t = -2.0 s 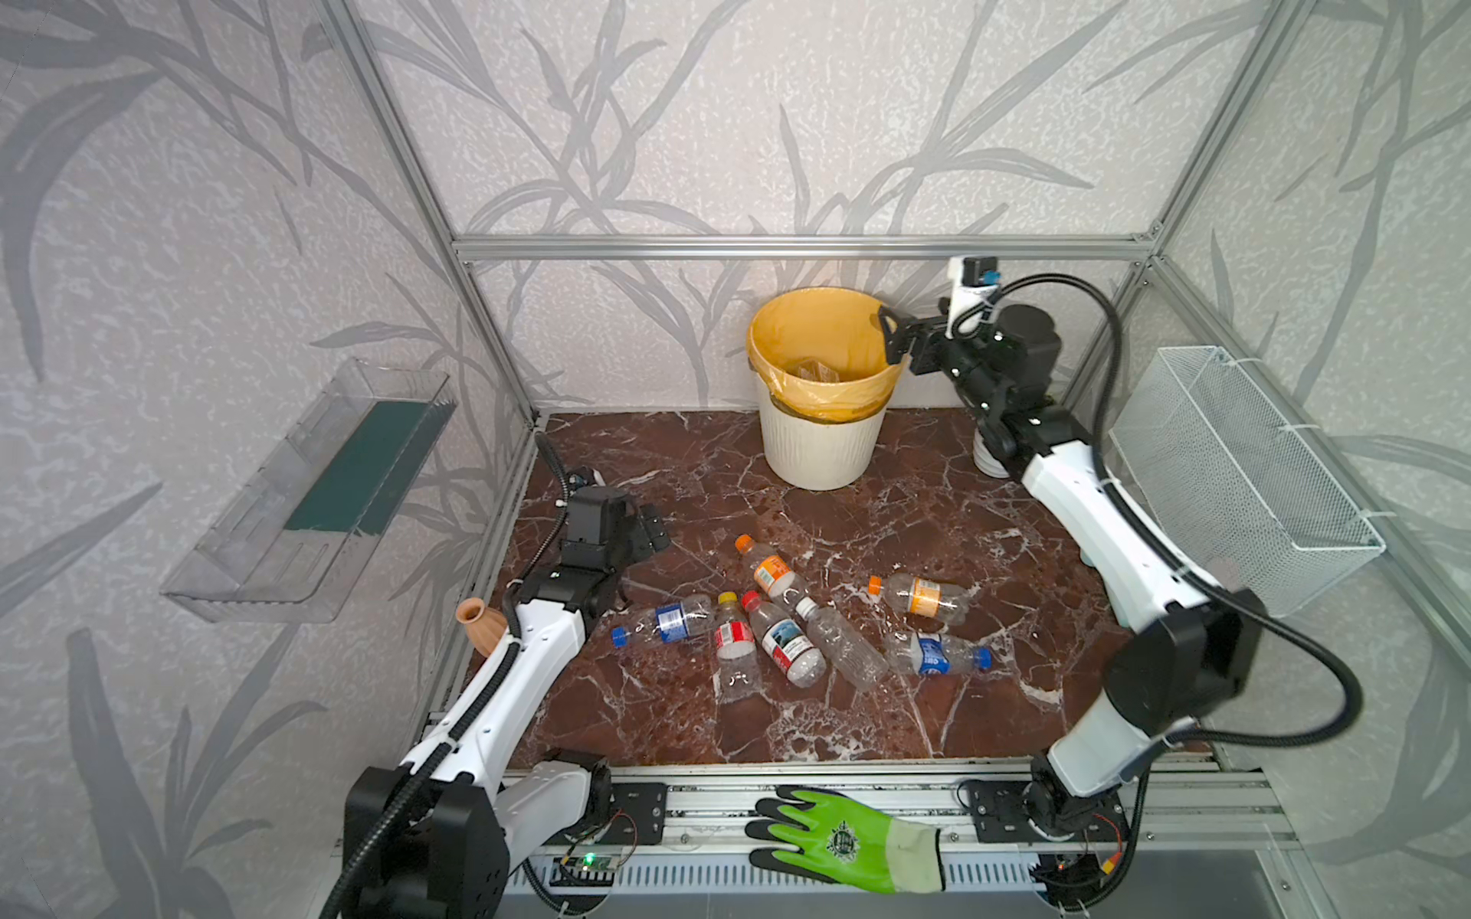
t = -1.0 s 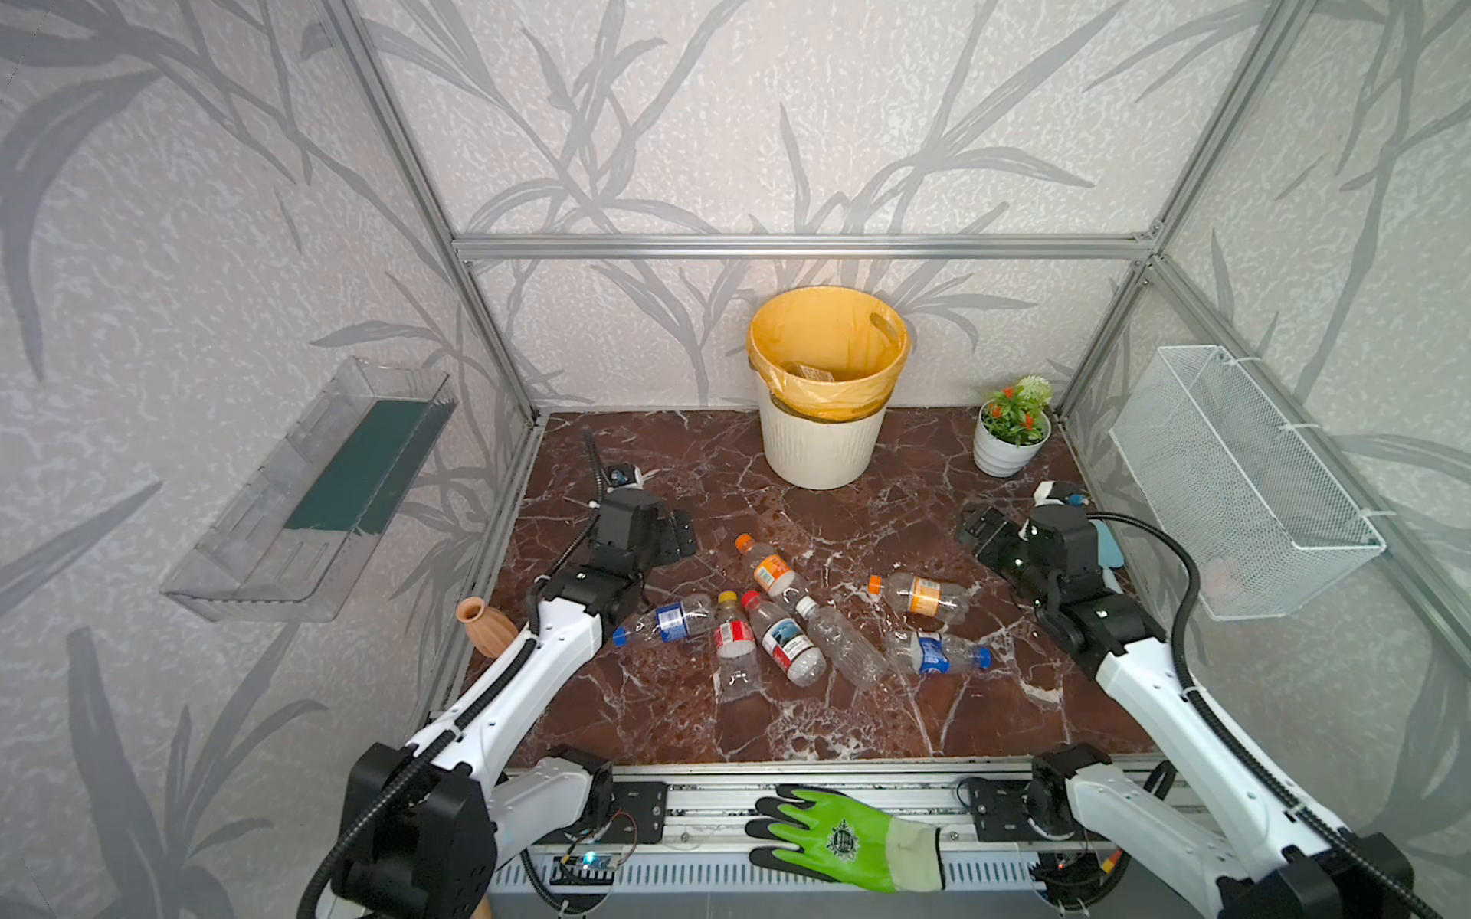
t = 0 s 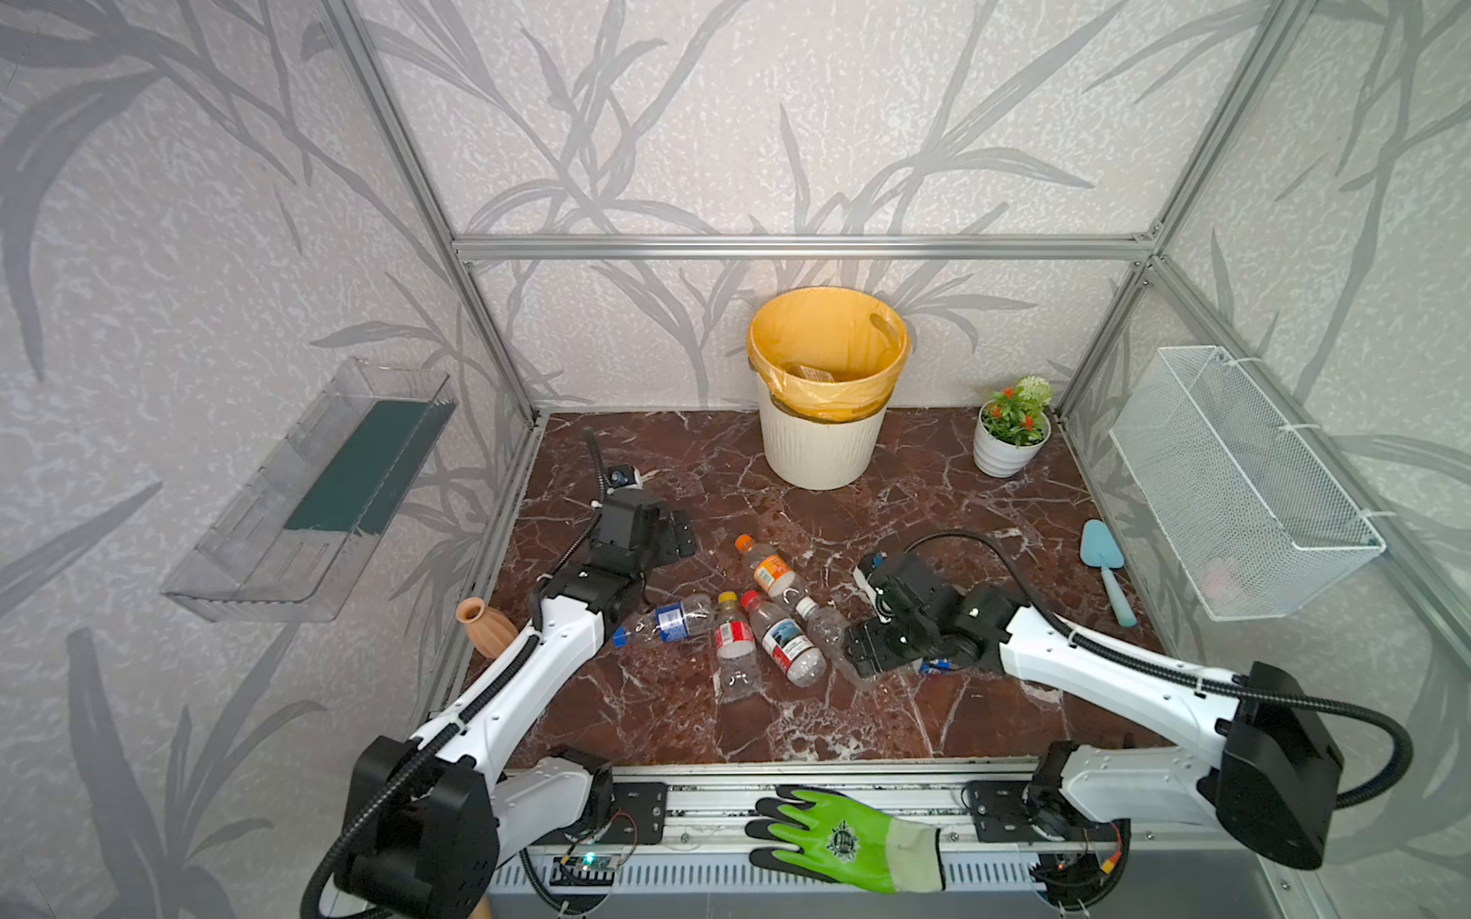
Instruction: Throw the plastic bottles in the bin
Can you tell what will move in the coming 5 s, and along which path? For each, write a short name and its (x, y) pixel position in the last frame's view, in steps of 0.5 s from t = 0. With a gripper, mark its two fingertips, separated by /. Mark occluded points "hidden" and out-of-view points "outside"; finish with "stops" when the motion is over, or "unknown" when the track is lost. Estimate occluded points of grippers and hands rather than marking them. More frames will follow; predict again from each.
clear bottle with white cap: (843, 643) (843, 643) (843, 643) (841, 636) (848, 565) (938, 368) (821, 287) (838, 354) (841, 368) stops
robot's right gripper: (845, 651)/(890, 634) (832, 667)/(871, 645) (830, 672)/(865, 647) (835, 662)/(861, 643) (846, 596)/(874, 578) (904, 385)/(941, 375) (801, 308)/(843, 299) (872, 313)/(939, 296) (909, 499)/(969, 490) (917, 558)/(966, 584) (911, 572)/(952, 610)

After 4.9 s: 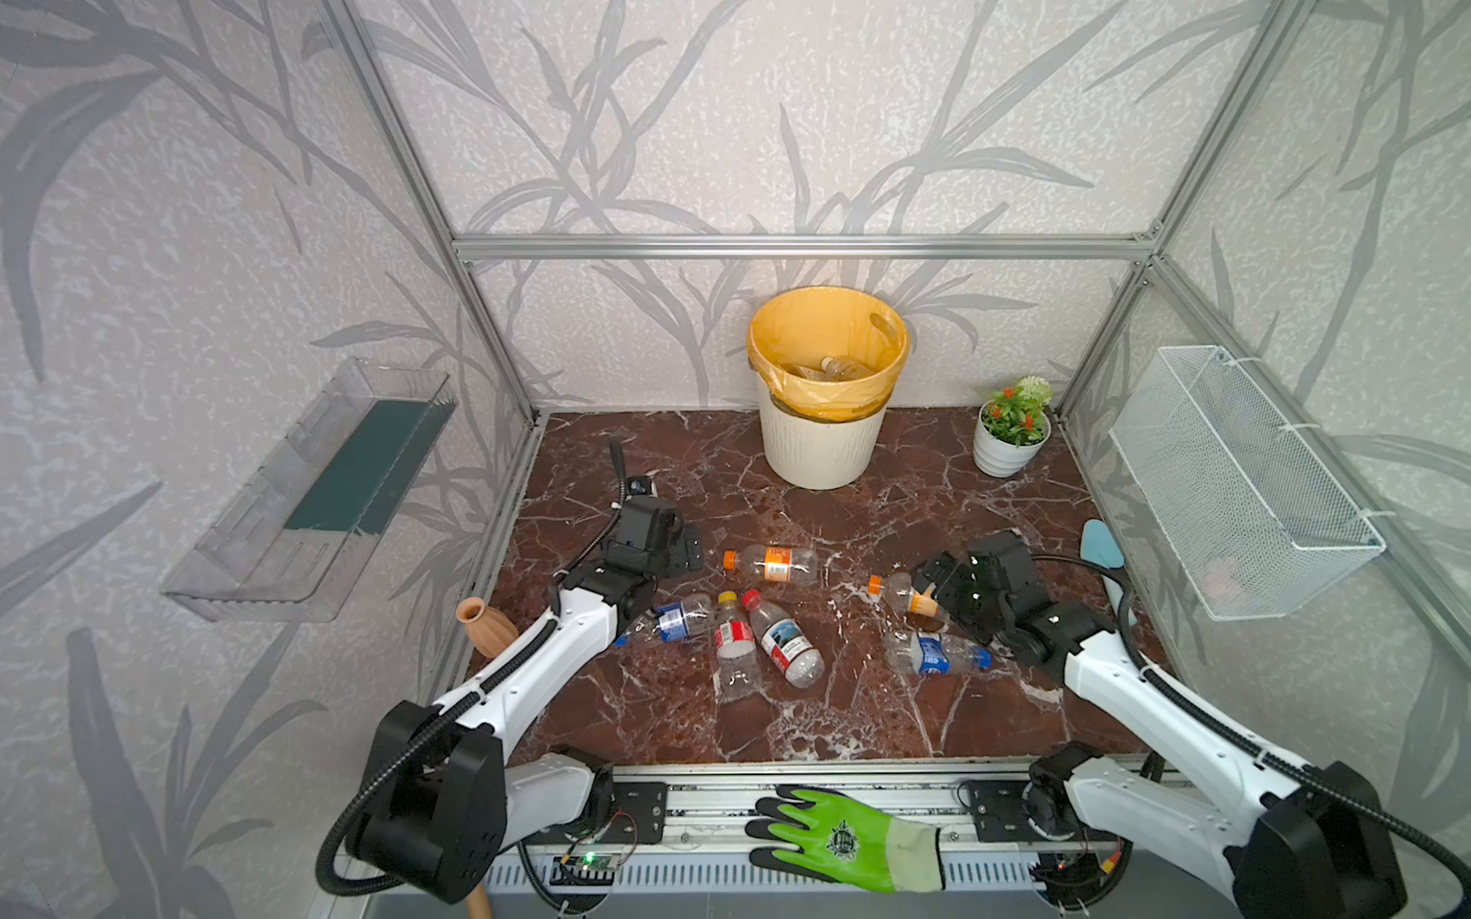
orange-label bottle: (919, 600) (919, 597) (921, 581) (926, 564) (929, 542) (923, 533) (944, 481) (995, 358) (800, 361) stops
robot's left gripper: (638, 545)/(695, 537) (638, 545)/(695, 537) (638, 544)/(695, 536) (638, 544)/(695, 536) (639, 544)/(696, 537) (642, 547)/(698, 540) (638, 548)/(694, 539) (639, 548)/(694, 535) (636, 543)/(692, 530) (627, 541)/(682, 522) (625, 574)/(684, 569)
robot's right gripper: (914, 569)/(956, 606) (899, 578)/(940, 617) (887, 565)/(929, 601) (903, 549)/(943, 587) (913, 524)/(952, 563) (905, 513)/(929, 533) (923, 476)/(946, 491) (976, 328)/(1001, 339) (836, 290)/(885, 300) (922, 360)/(976, 364) (936, 509)/(987, 518)

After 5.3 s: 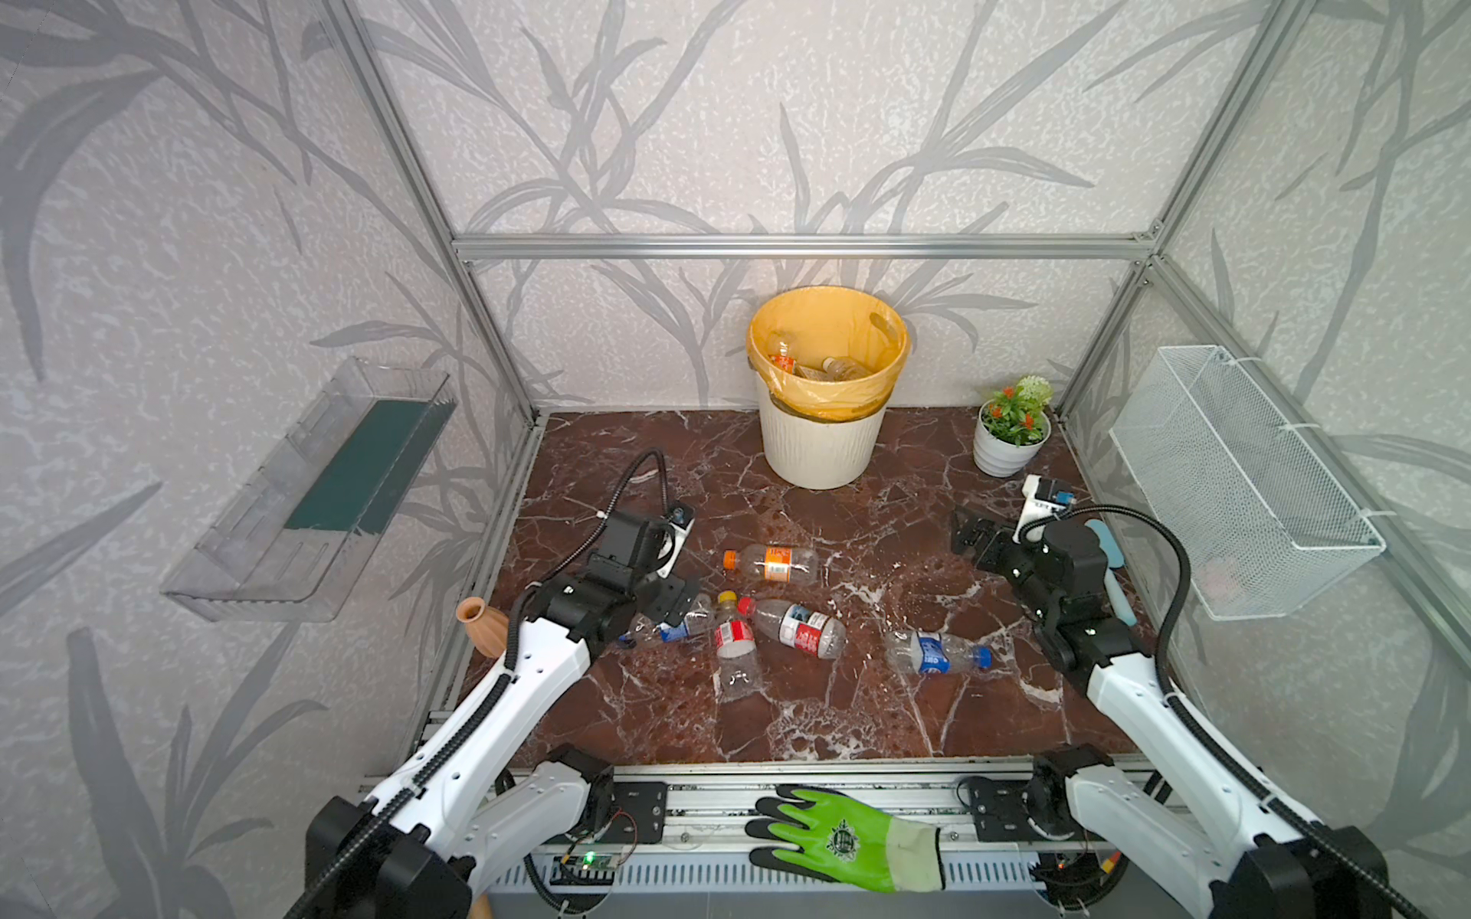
blue-label bottle: (667, 625) (667, 627) (667, 630) (641, 565) (619, 435) (699, 320) (842, 363) stops
crumpled blue-label bottle: (938, 655) (938, 655) (938, 655) (938, 655) (938, 655) (938, 655) (938, 655) (938, 655) (938, 655) (933, 649) (915, 627)
robot's left gripper: (643, 556)/(694, 588) (674, 605)/(701, 645) (674, 616)/(693, 646) (661, 578)/(679, 594) (591, 448)/(619, 449) (717, 272)/(740, 273) (801, 279)/(851, 271) (761, 341)/(818, 340) (691, 403)/(753, 403) (662, 431)/(725, 430) (636, 454)/(700, 450)
robot's right gripper: (955, 507)/(1006, 520) (961, 509)/(1011, 524) (966, 510)/(1014, 528) (968, 513)/(1014, 531) (972, 510)/(1017, 530) (983, 521)/(1028, 542) (992, 543)/(1037, 570) (996, 587)/(1031, 629) (945, 643)/(975, 691) (917, 622)/(949, 672) (910, 601)/(939, 637)

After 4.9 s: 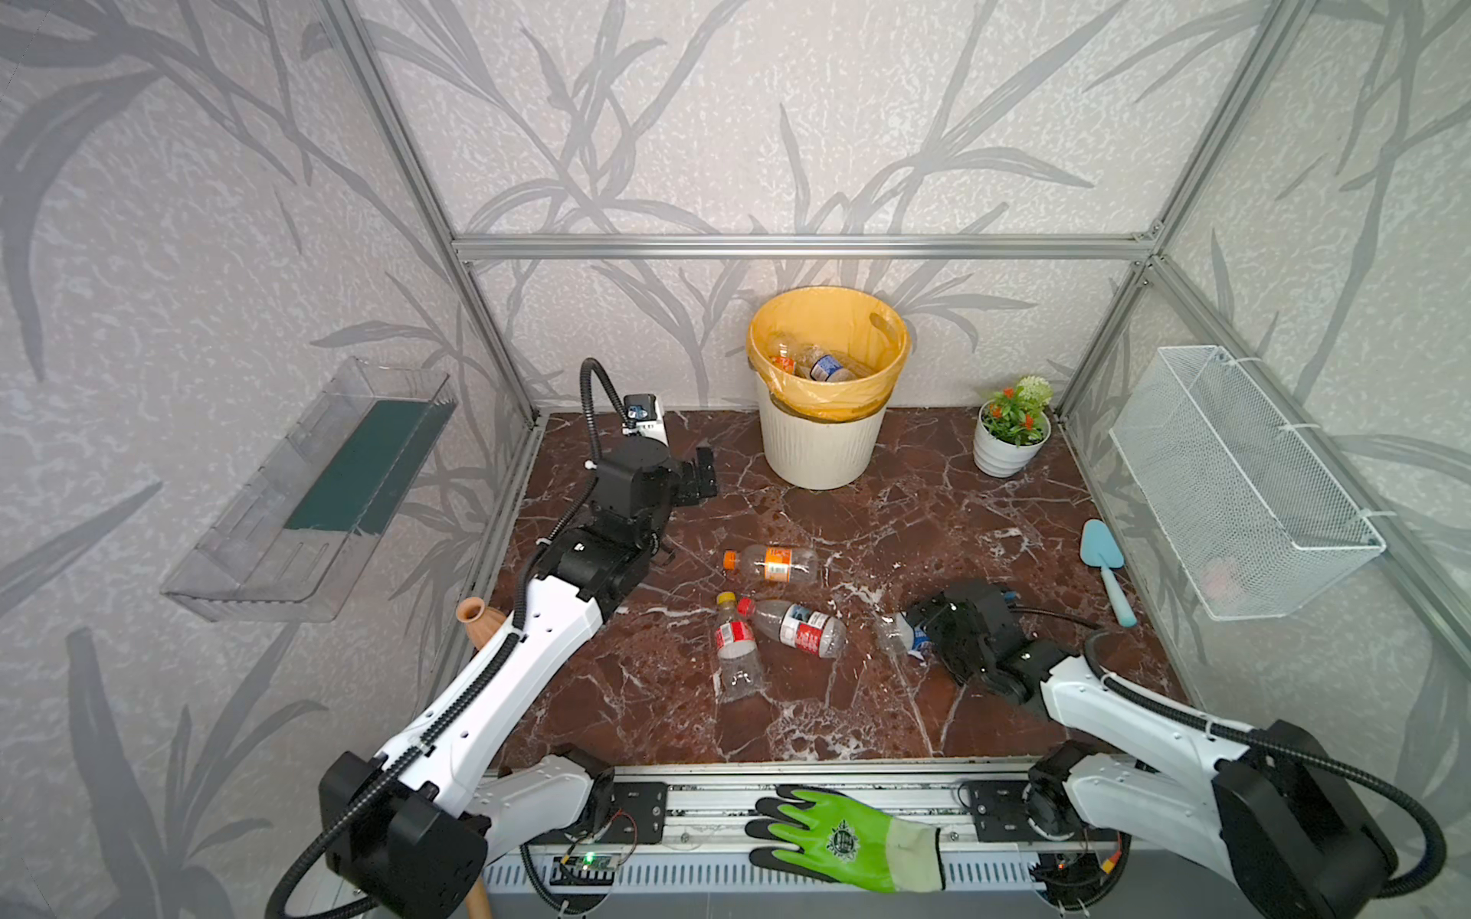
crumpled blue-label bottle: (919, 634) (903, 607) (906, 565) (959, 449) (978, 358) (850, 327) (808, 363) stops
robot's left gripper: (642, 447)/(707, 444) (611, 470)/(676, 462) (588, 499)/(651, 482) (596, 523)/(654, 502) (598, 536)/(654, 513) (603, 536)/(658, 512) (602, 536)/(658, 512) (614, 554)/(669, 531) (612, 569)/(668, 545) stops
robot's right gripper: (911, 606)/(940, 647) (899, 591)/(917, 607) (910, 545)/(924, 556) (965, 430)/(982, 437) (1021, 326)/(1042, 330) (854, 277)/(898, 284) (963, 293)/(1015, 299) (887, 506)/(927, 498) (806, 621)/(840, 589) (786, 635)/(816, 594) (796, 652)/(815, 620)

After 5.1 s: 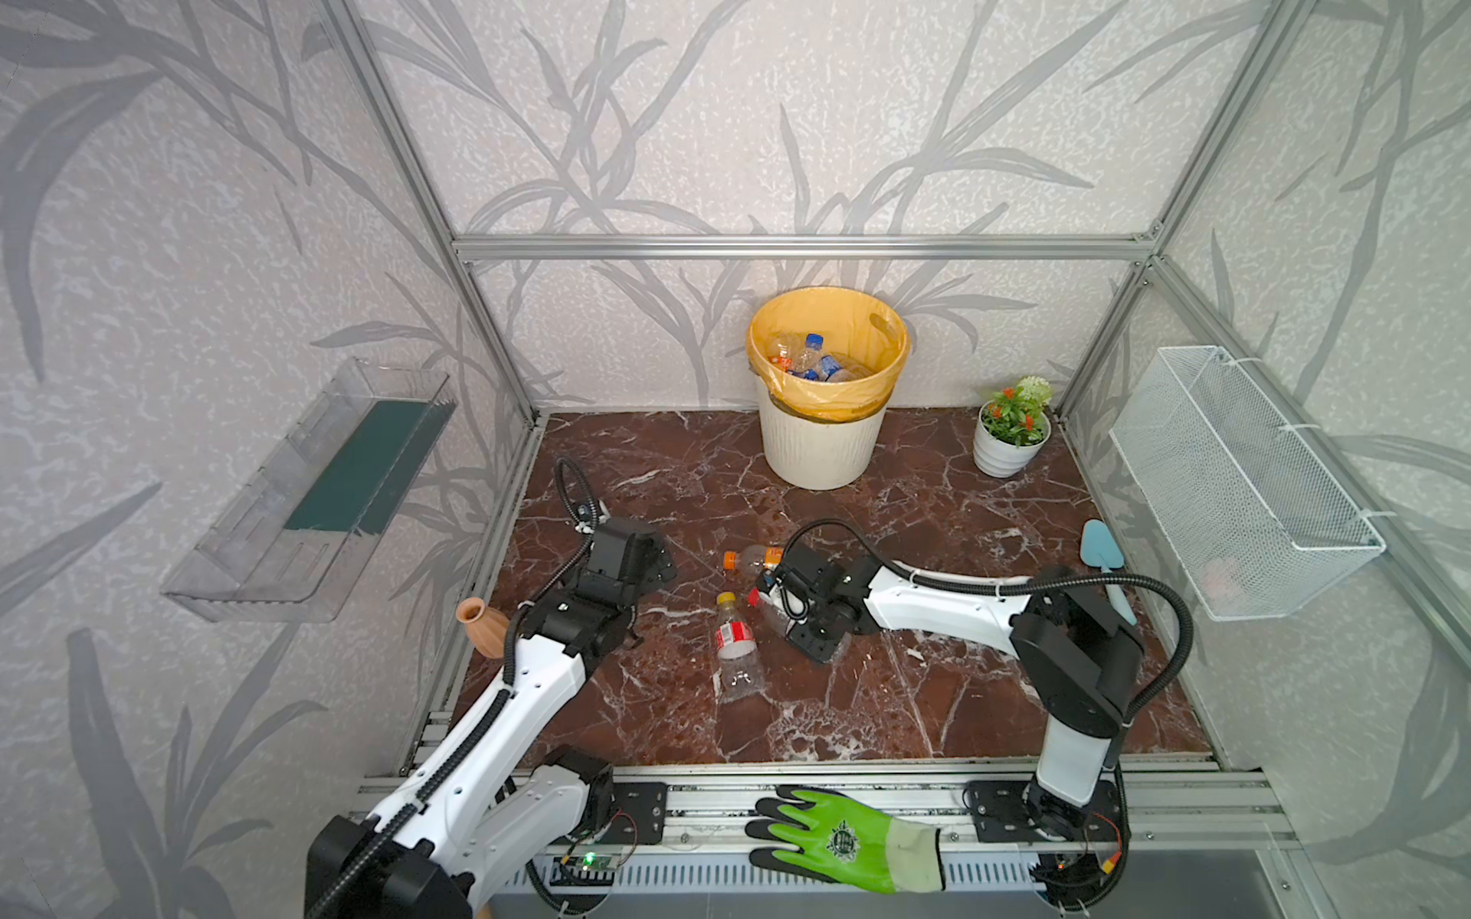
red-cap bottle: (798, 623) (814, 565) (902, 386) (891, 309) (846, 312) stops
yellow-cap bottle with red label: (735, 648) (735, 648) (735, 648) (735, 648) (735, 648) (735, 648) (734, 648) (719, 611) (696, 550) (673, 489) (745, 378)
robot's left gripper: (601, 570)/(658, 546) (601, 572)/(658, 548) (606, 572)/(663, 548) (607, 572)/(664, 548) (612, 575)/(669, 551) (659, 622)/(712, 606) (697, 653)/(749, 644) (726, 652)/(757, 648) (713, 611)/(738, 608) (662, 522)/(691, 520) (711, 304)/(743, 306)
robot's right gripper: (799, 649)/(817, 619) (810, 588)/(833, 563) (902, 412)/(939, 397) (836, 315)/(891, 298) (917, 337)/(989, 319) (947, 480)/(1012, 476) (954, 502)/(1016, 508) (957, 508)/(1018, 515) (959, 510)/(1021, 520) (965, 516)/(1025, 528) (986, 511)/(1049, 526)

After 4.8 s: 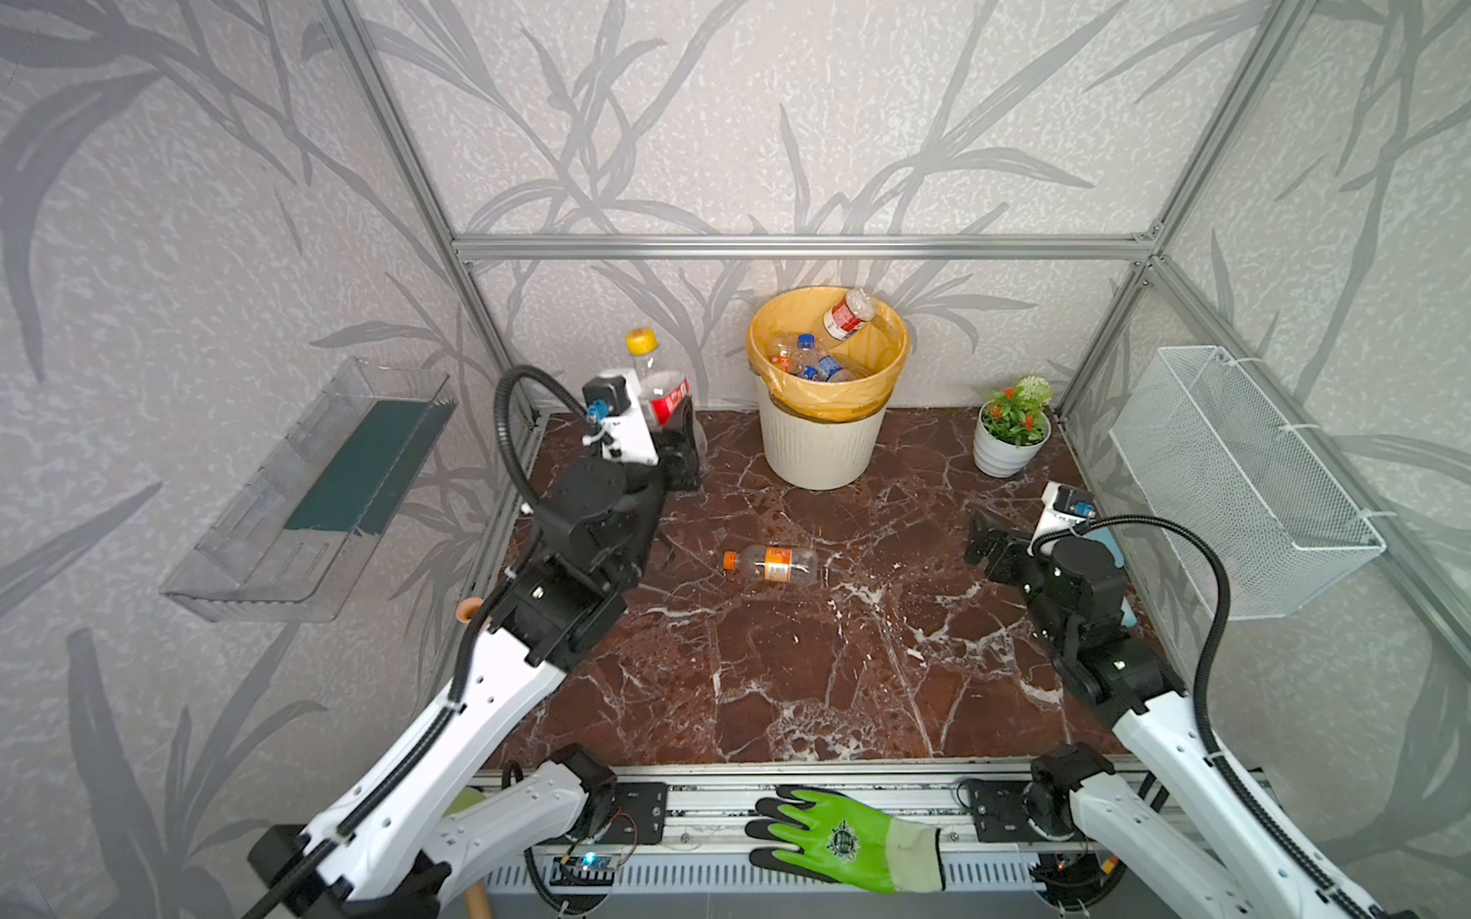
orange-label bottle: (772, 565) (772, 565) (772, 565) (772, 565) (772, 565) (772, 565) (774, 556) (776, 543) (779, 531) (848, 457) hidden
yellow-cap bottle with red label: (669, 402) (860, 342) (864, 340) (864, 340) (864, 340) (864, 340) (864, 340) (864, 340) (864, 340) (864, 340) hidden
robot's left gripper: (656, 402)/(689, 403) (799, 304)/(847, 311) (739, 306)/(804, 313) (703, 439)/(763, 442) (644, 518)/(700, 504) (584, 564)/(635, 531) (565, 575)/(615, 539) (563, 577)/(612, 540) (567, 585)/(614, 547) stops
robot's right gripper: (977, 511)/(1038, 525) (987, 514)/(1050, 528) (985, 512)/(1049, 524) (955, 516)/(1014, 525) (864, 523)/(911, 512) (782, 552)/(819, 517) (761, 585)/(786, 542) (760, 589)/(772, 560) (771, 545)/(789, 519) (871, 413)/(905, 396) (789, 312)/(836, 297)

